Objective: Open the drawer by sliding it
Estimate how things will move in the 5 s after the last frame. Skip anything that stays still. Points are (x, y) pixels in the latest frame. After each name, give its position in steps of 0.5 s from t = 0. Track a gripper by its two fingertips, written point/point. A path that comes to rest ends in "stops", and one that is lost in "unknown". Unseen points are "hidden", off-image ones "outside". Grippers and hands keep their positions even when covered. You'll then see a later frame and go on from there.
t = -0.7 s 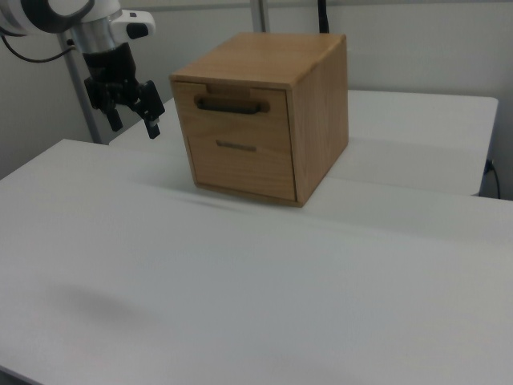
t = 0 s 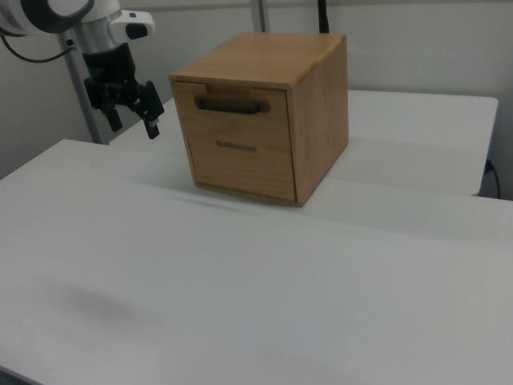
wooden drawer with black handle: (239, 111) (239, 111) (239, 111) (239, 111) (239, 111) (229, 119) (218, 128) (207, 136) (200, 142) (195, 145) (195, 145)
gripper: (155, 137)/(122, 130) (160, 145)/(126, 139) (179, 130)/(173, 103) (216, 126)/(221, 107) (235, 125)/(240, 107) (236, 120)/(239, 110) (230, 121)/(232, 115) (193, 147)/(194, 142) (166, 168)/(168, 163) (152, 149)/(155, 126) (140, 141)/(115, 127)

